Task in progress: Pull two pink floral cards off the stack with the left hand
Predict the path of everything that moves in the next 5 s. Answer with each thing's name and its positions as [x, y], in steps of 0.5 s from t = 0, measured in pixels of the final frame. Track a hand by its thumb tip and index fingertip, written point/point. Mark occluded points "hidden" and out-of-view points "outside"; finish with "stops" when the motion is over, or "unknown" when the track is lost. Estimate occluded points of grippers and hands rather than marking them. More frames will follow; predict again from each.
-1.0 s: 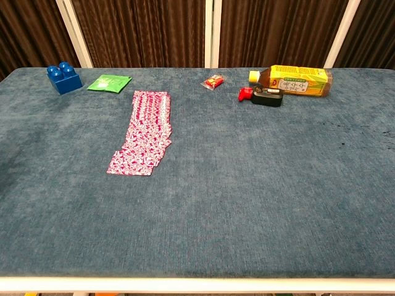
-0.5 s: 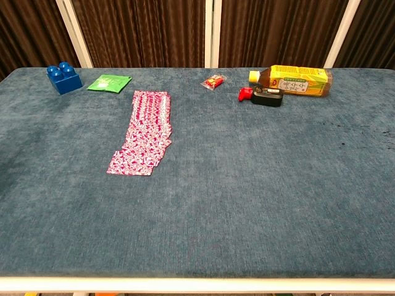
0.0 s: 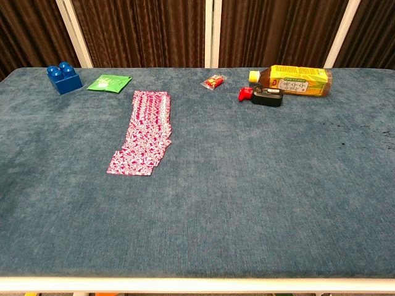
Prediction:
pink floral card: [131, 163] [131, 163] [131, 163] [131, 163] [117, 160] [83, 149] [60, 142] hidden hidden [60, 142] [60, 142]
pink floral card: [141, 152] [141, 152] [141, 152] [141, 152] [141, 152] [141, 152] [141, 152] [141, 152] [141, 153] [140, 158] [138, 166]
five-fingered robot hand: outside [66, 178]/[104, 149] [86, 186]/[122, 160] [104, 185]/[138, 163] [90, 184]/[123, 160] [56, 175]/[88, 152] [41, 160]/[72, 136] [85, 163]/[118, 141] [103, 172]/[133, 150] [100, 183]/[132, 160] [93, 190]/[127, 168]

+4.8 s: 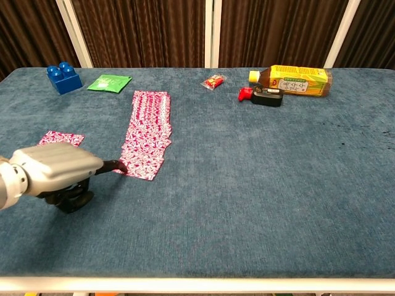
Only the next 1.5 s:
pink floral card: [138, 166] [137, 166] [134, 167] [110, 175]
five-fingered robot hand: [92, 194]/[127, 171] [94, 185]/[128, 162] [97, 187]/[131, 164] [70, 195]/[106, 174]

